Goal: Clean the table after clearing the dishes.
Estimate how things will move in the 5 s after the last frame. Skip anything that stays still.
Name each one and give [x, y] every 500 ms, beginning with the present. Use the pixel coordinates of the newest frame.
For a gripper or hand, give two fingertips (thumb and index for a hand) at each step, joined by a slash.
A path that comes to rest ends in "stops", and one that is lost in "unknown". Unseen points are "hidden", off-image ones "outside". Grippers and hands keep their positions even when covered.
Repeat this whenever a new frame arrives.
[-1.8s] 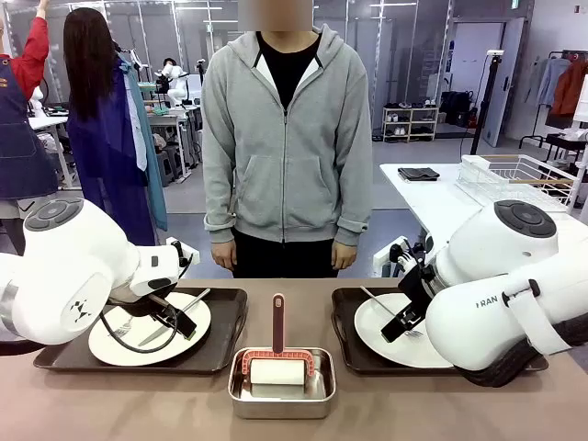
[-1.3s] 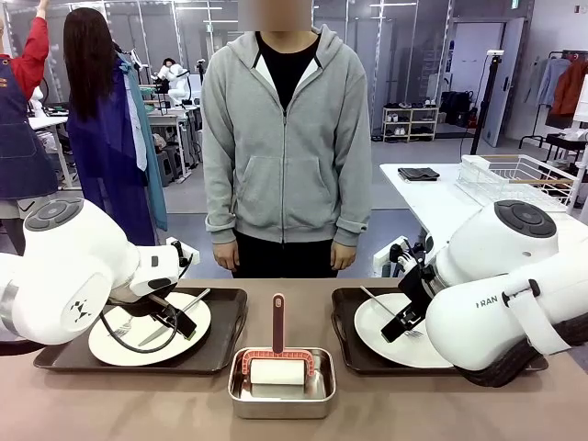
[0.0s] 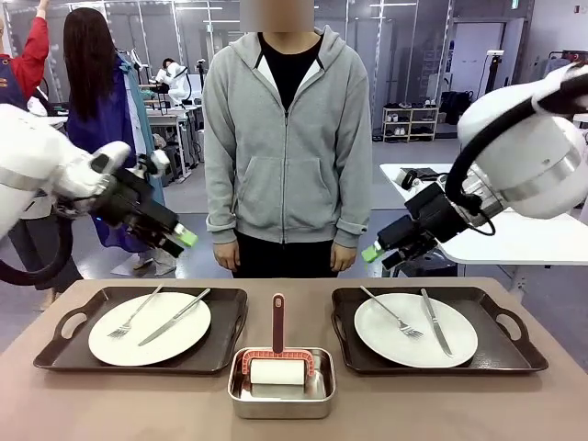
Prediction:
dark brown tray: [144, 331] [144, 331] [144, 331] [144, 331] [144, 331] [144, 331] [144, 331] [144, 331] [145, 330] [174, 305] [273, 253]
white plate: [150, 329] [150, 329] [150, 329] [150, 329] [150, 329] [150, 329] [150, 329] [150, 329] [150, 328] [178, 302] [273, 250]
silver fork: [135, 313] [135, 313] [135, 313] [135, 313] [135, 313] [135, 313] [135, 313] [135, 313] [136, 313] [161, 289] [251, 245]
silver table knife: [175, 318] [175, 318] [175, 318] [175, 318] [175, 318] [175, 318] [175, 318] [175, 318] [175, 317] [195, 295] [279, 246]
hand on the left: [238, 264]/[234, 271] [239, 265]/[235, 272] [240, 265]/[236, 272] [243, 264]/[240, 271] [247, 262]/[244, 270] [247, 259]/[244, 266] [204, 257]/[198, 265] [115, 276]/[104, 288] [68, 303]/[70, 314] [91, 292]/[100, 305] [208, 252]/[214, 265]
hand on the right: [331, 265]/[334, 271] [331, 266]/[334, 272] [332, 266]/[335, 272] [335, 266]/[337, 272] [338, 265]/[340, 272] [346, 269]/[349, 277] [333, 267]/[336, 275] [290, 280]/[298, 290] [252, 299]/[260, 314] [263, 282]/[267, 297] [327, 226]/[332, 239]
robot's left gripper: [198, 251]/[185, 257] [127, 229]/[139, 259] [118, 230]/[132, 261] [93, 238]/[109, 270] outside outside stops
robot's right gripper: [385, 268]/[366, 262] [408, 264]/[401, 236] [415, 265]/[408, 235] [446, 260]/[443, 228] [581, 258]/outside outside stops

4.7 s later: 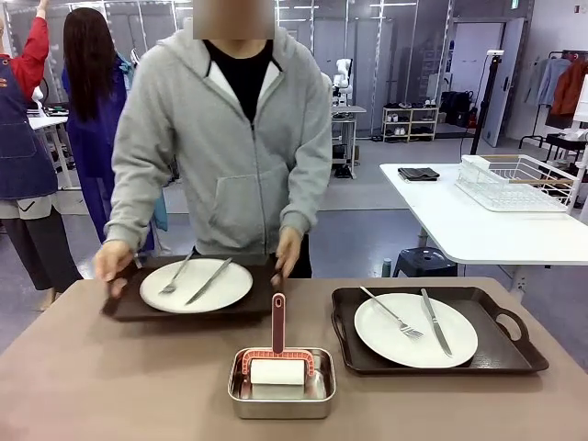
dark brown tray: [193, 289] [327, 229] [369, 213] [411, 197] [426, 196] [435, 195] stops
white plate: [197, 285] [323, 226] [367, 209] [411, 193] [425, 193] [435, 193] stops
silver fork: [177, 274] [300, 225] hidden hidden [418, 196] [428, 195] [430, 195] [432, 194] [430, 190] [435, 156] [434, 135]
silver table knife: [209, 281] [326, 222] hidden hidden [423, 191] [431, 191] stops
dark gray cloth: [418, 174] [418, 174] [418, 174] [418, 174] [418, 174] [418, 174] [417, 173] [416, 172] [413, 166] [427, 151] [433, 143]
hand on the left: [109, 278]/[117, 294] [274, 235]/[278, 246] [357, 220]/[357, 231] [441, 204]/[435, 215] [453, 199]/[450, 210] [458, 198]/[455, 209] [443, 193]/[439, 202] [433, 188]/[427, 196] [439, 184]/[432, 191] [439, 156]/[434, 165] [434, 139]/[431, 149]
hand on the right: [278, 266]/[281, 280] [360, 199]/[367, 212] outside outside outside outside outside outside outside outside [421, 123]/[430, 128]
robot's left gripper: outside outside outside/[8, 265] [124, 186]/[121, 211] [259, 207]/[243, 209] [282, 251]/[274, 236] [281, 254]/[275, 239] [265, 281]/[271, 268] [265, 303]/[272, 291] [280, 318]/[283, 305] [288, 334]/[288, 323]

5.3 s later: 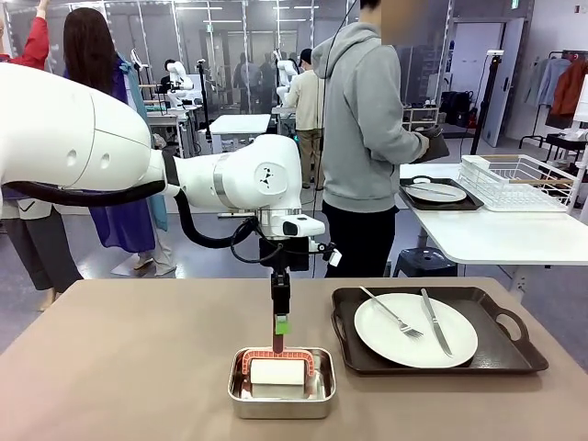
pink lint roller: [278, 351] [278, 350] [266, 318] [234, 255] [211, 255] [214, 268] [211, 295] [202, 320] [174, 322] [118, 323] [71, 316]
silver fork: [430, 134] [432, 132] [434, 128] [437, 129] [453, 136] [473, 156] [476, 164] stops
silver table knife: [434, 191] [434, 191] [434, 191] [434, 191] [434, 191] [434, 191] [435, 191] [436, 182] [437, 138] [429, 141] [428, 142]
dark gray cloth: [430, 145] [431, 141] [430, 131] [429, 132] [423, 130] [415, 140] [416, 146] [420, 148] [432, 145] [432, 149] [430, 150]
hand on the left: [428, 139]/[424, 149] [427, 136]/[425, 146] [430, 133]/[427, 142] [436, 132]/[434, 140] [462, 135]/[460, 144] [480, 150]/[476, 158] [461, 170]/[456, 178] [438, 179]/[432, 187] [435, 139]/[431, 148] [426, 139]/[423, 149] [426, 138]/[423, 149]
robot's left gripper: [284, 333]/[284, 328] [282, 333]/[282, 329] [276, 319]/[276, 315] [229, 225]/[226, 225] [201, 256]/[196, 260] [203, 255]/[198, 258] [206, 279]/[201, 282] [195, 304]/[190, 308] [164, 308]/[159, 313] [107, 309]/[104, 315] [48, 306]/[44, 311]

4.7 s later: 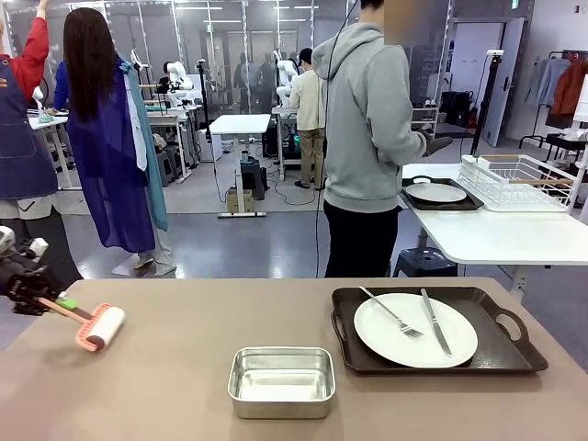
pink lint roller: [89, 323] [59, 310] [41, 289] [42, 291] [42, 291] [120, 215] [189, 264] [246, 302] [270, 319] [273, 332] [276, 340]
white plate: [435, 193] [435, 193] [435, 193] [435, 193] [435, 193] [435, 193] [433, 190] [428, 180] [424, 167] [428, 166] [440, 161]
silver table knife: [430, 141] [427, 142] [424, 141] [454, 121] [481, 134] [486, 154] [484, 163] [483, 168] stops
dark gray cloth: [431, 147] [430, 152] [427, 153] [414, 154] [405, 157] [401, 163] [415, 156] [430, 156] [443, 160] stops
hand on the left: [425, 139]/[423, 149] [426, 138]/[423, 149] [426, 136]/[423, 146] [454, 123]/[456, 131] [487, 126]/[488, 136] [500, 142]/[494, 154] [465, 171]/[459, 180] [438, 177]/[432, 186] [430, 159]/[424, 170] [433, 154]/[428, 167] [444, 151]/[438, 163]
robot's left gripper: [78, 309]/[74, 314] [40, 297]/[35, 302] [22, 268]/[17, 272] [28, 281]/[22, 285] [29, 275]/[24, 279] [111, 200]/[108, 200] [204, 242]/[206, 238] [248, 281]/[249, 278] [274, 298]/[274, 295] [275, 307]/[274, 304] [285, 323]/[284, 320]

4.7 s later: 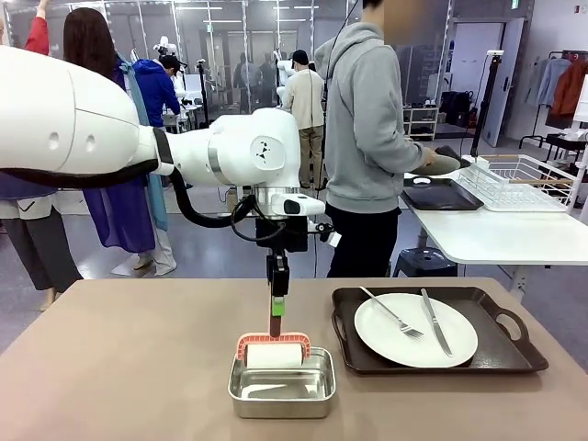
pink lint roller: [274, 337] [278, 342] [281, 347] [282, 351] [281, 353] stops
white plate: [430, 165] [447, 159] [464, 152] [504, 155] [541, 161] [546, 166] stops
dark gray cloth: [448, 158] [442, 163] [435, 168] [420, 164] [407, 160] hidden [418, 163] [418, 167] [418, 171] stops
hand on the left: [435, 152]/[429, 165] [450, 149]/[444, 161] [465, 146]/[458, 156] [511, 141]/[506, 156] [554, 139]/[551, 157] [529, 157]/[524, 170] [421, 211]/[413, 220] [408, 213]/[400, 221] [396, 216]/[387, 223] [369, 220]/[361, 227] [313, 233]/[307, 239]
hand on the right: [413, 141]/[432, 151] outside outside outside outside outside [413, 151]/[413, 160] outside outside outside [370, 221]/[370, 228]
robot's left gripper: [279, 314]/[278, 311] [289, 326]/[288, 323] [291, 317]/[287, 304] [291, 309]/[288, 294] [292, 309]/[288, 295] [292, 307]/[288, 293] [255, 208]/[245, 212] [132, 187]/[130, 214] [14, 228]/[20, 261] outside outside

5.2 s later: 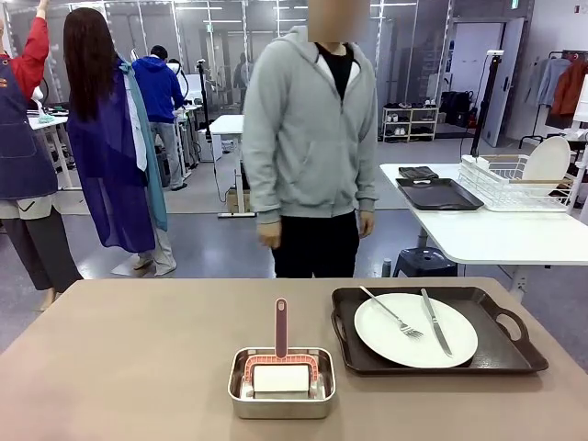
dark brown tray: [435, 331] [435, 331] [435, 331] [435, 331] [432, 329] [395, 298] [342, 249] [350, 219] [405, 193] [435, 187] [437, 193]
white plate: [415, 331] [415, 331] [415, 331] [415, 331] [413, 329] [380, 298] [334, 249] [345, 219] [404, 191] [434, 184] [439, 192]
silver fork: [393, 314] [393, 314] [393, 314] [393, 314] [390, 314] [362, 288] [321, 245] [333, 217] [395, 191] [427, 185] [433, 193]
silver table knife: [436, 323] [436, 323] [436, 323] [436, 323] [434, 321] [399, 290] [348, 242] [353, 213] [405, 187] [433, 181] [439, 188]
hand on the left: [278, 242]/[274, 248] [238, 251]/[234, 258] [245, 262]/[241, 269] [278, 272]/[279, 282] [321, 291]/[318, 306] [314, 275]/[307, 295] [282, 232]/[277, 255] [308, 208]/[305, 232] [389, 189]/[388, 205] [439, 187]/[437, 198] [448, 193]/[447, 204]
hand on the right: [361, 230]/[361, 237] [344, 246]/[346, 255] [353, 265]/[357, 273] [441, 271]/[450, 283] [494, 290]/[505, 299] [451, 272]/[460, 277] [388, 225]/[395, 229] [375, 194]/[381, 198] outside outside outside
robot's right gripper: outside outside outside outside outside outside [552, 207]/[551, 171] [448, 184]/[435, 161] [361, 209]/[345, 209] [323, 250]/[312, 258] [294, 278]/[288, 287]

